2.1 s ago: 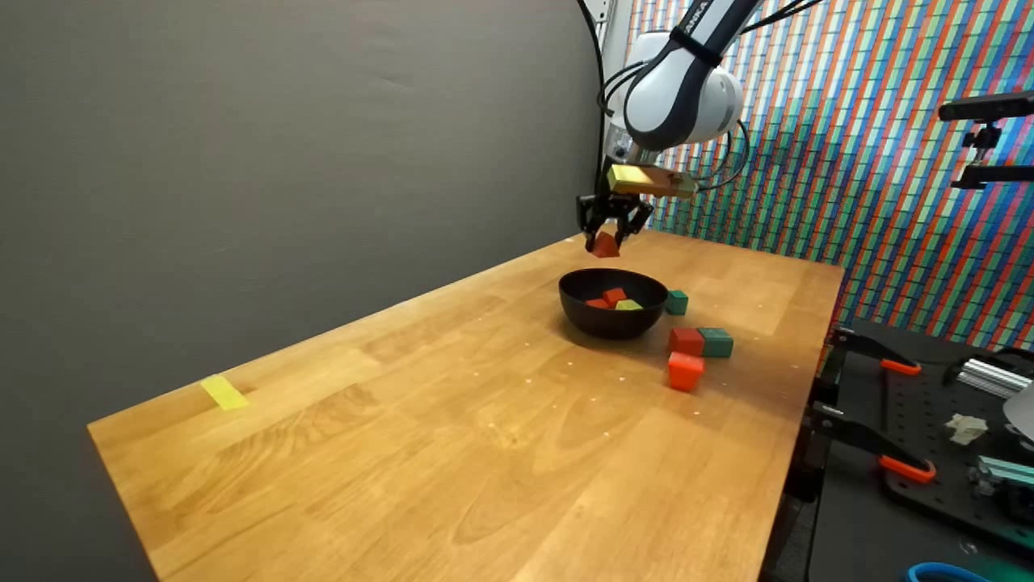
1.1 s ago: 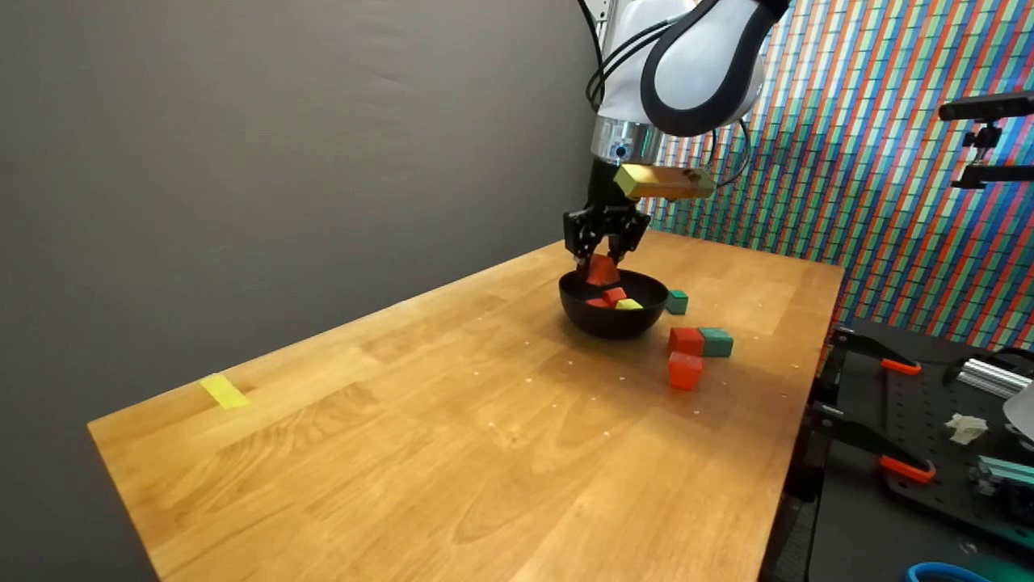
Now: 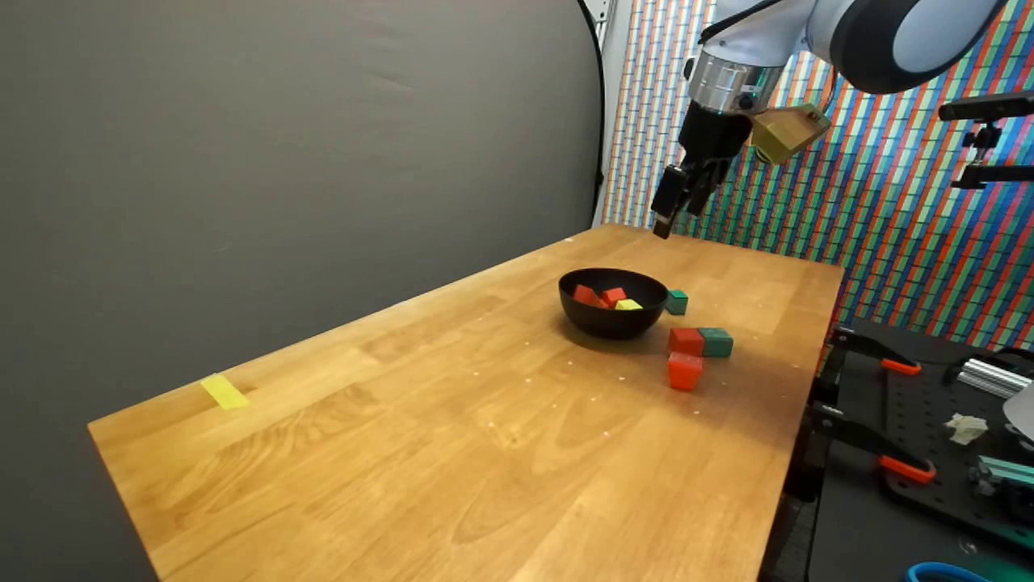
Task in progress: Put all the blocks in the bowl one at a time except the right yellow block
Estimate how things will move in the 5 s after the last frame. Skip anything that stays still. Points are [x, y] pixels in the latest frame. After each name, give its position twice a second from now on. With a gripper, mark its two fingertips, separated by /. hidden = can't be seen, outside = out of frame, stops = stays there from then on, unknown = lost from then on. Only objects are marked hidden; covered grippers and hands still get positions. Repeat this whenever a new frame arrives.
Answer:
gripper: [689, 214]/[660, 235] [698, 283]/[678, 305] [690, 289]/[688, 316] [673, 314]/[677, 339] [661, 320]/[662, 338] [669, 330]/[673, 350] [681, 345]/[688, 364] [681, 355]/[686, 364] [681, 354]/[681, 355] [680, 343]/[683, 350] [679, 336]/[690, 354]

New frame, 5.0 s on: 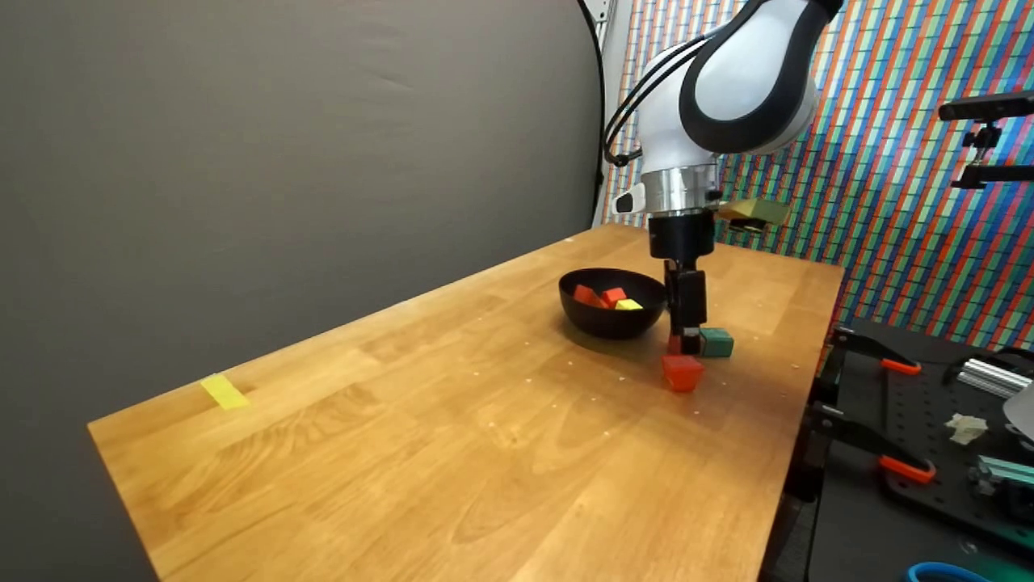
gripper: [679, 336]/[690, 354] [665, 343]/[683, 361] [675, 361]/[686, 369] [677, 354]/[690, 365] [676, 329]/[690, 344] [662, 315]/[678, 349] [674, 330]/[691, 367] [667, 363]/[680, 394] [659, 372]/[662, 382] [664, 353]/[660, 376] [685, 327]/[666, 364]

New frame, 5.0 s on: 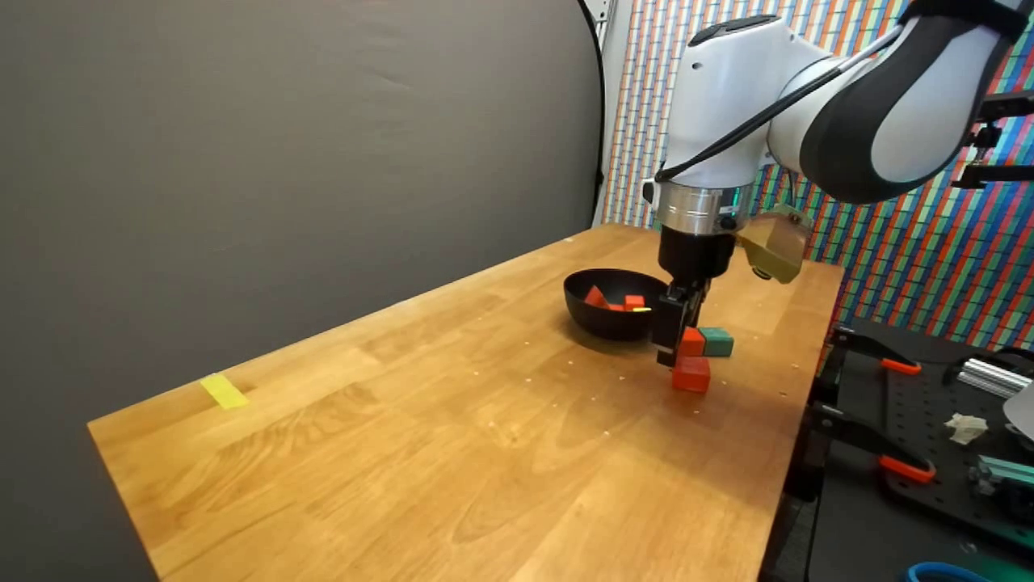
red block: [690, 373] [690, 373] [688, 362] [662, 291] [635, 213] [611, 275] [606, 291] stops
gripper: [685, 327]/[666, 364] [696, 350]/[689, 387] [683, 365]/[683, 380] [652, 294]/[650, 306] [628, 221]/[623, 229] [608, 264]/[603, 275] [630, 245]/[615, 261] [701, 229]/[671, 237] [713, 242]/[681, 248] [711, 272]/[676, 276] [705, 288]/[671, 295]

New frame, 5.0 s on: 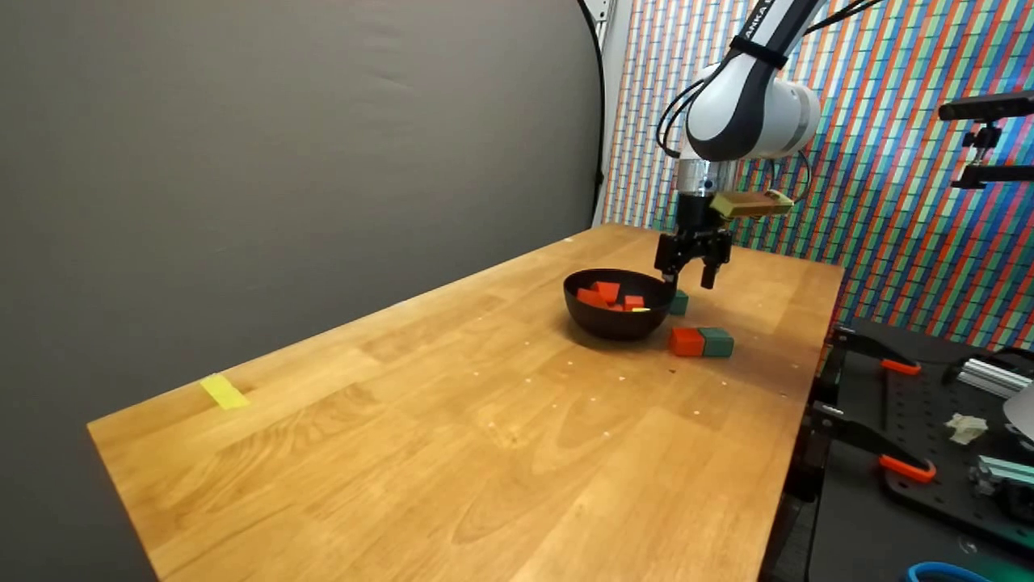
green block: [677, 302] [683, 301] [662, 262] [633, 248] [606, 287] [595, 309] stops
gripper: [705, 288]/[671, 295] [690, 304]/[675, 308] [670, 267]/[660, 270] [629, 239]/[621, 244] [625, 283]/[609, 293] [670, 272]/[667, 298] [675, 251]/[686, 277] [701, 289]/[714, 319] [687, 320]/[701, 350] [676, 351]/[683, 368] [673, 342]/[677, 357]

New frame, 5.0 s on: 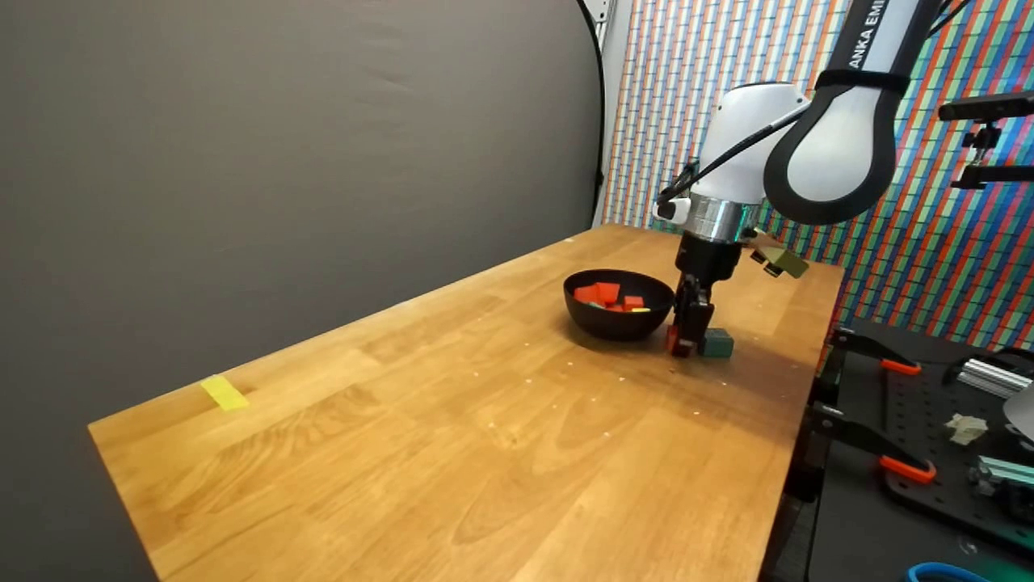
red block: [586, 296] [558, 288] stops
red block: [606, 293] [579, 287] stops
green block: [595, 309] [561, 300] stops
red block: [682, 339] [682, 339] [682, 339] [682, 339] [682, 339] [682, 339] [682, 339] [678, 336] [684, 292] [670, 237] [630, 260]
black bowl: [619, 304] [587, 298] stops
gripper: [673, 342]/[677, 357] [636, 271]/[630, 283] [685, 217]/[668, 237] [698, 246]/[684, 273] [691, 290]/[696, 319] [694, 302]/[701, 331] [693, 326]/[699, 350] [683, 340]/[684, 352] [699, 283]/[695, 296] [691, 234]/[682, 246] [644, 260]/[633, 271]

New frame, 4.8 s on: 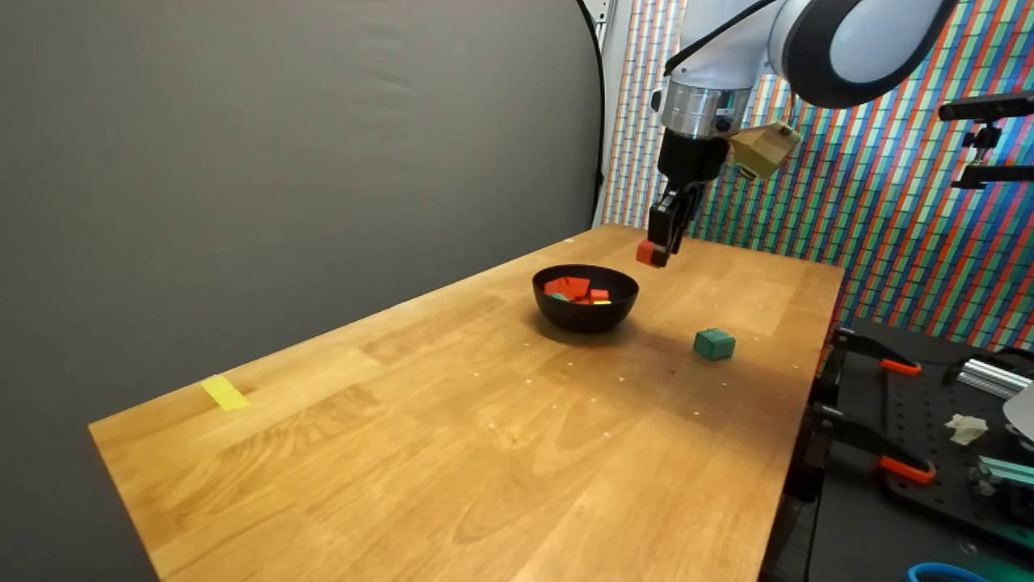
red block: [651, 254] [598, 269] [585, 296] stops
green block: [714, 344] [714, 344] [714, 344] [714, 344] [714, 344] [714, 344] [714, 344] [713, 340] [709, 317] [706, 293] [690, 258]
gripper: [668, 252]/[657, 263] [614, 267]/[602, 278] [629, 252]/[605, 276] [711, 240]/[673, 264] [716, 255]/[677, 274] [714, 310]/[679, 326] [725, 325]/[690, 342] [743, 332]/[706, 349] [739, 345]/[717, 353] [732, 338]/[712, 345] [716, 253]/[695, 264]

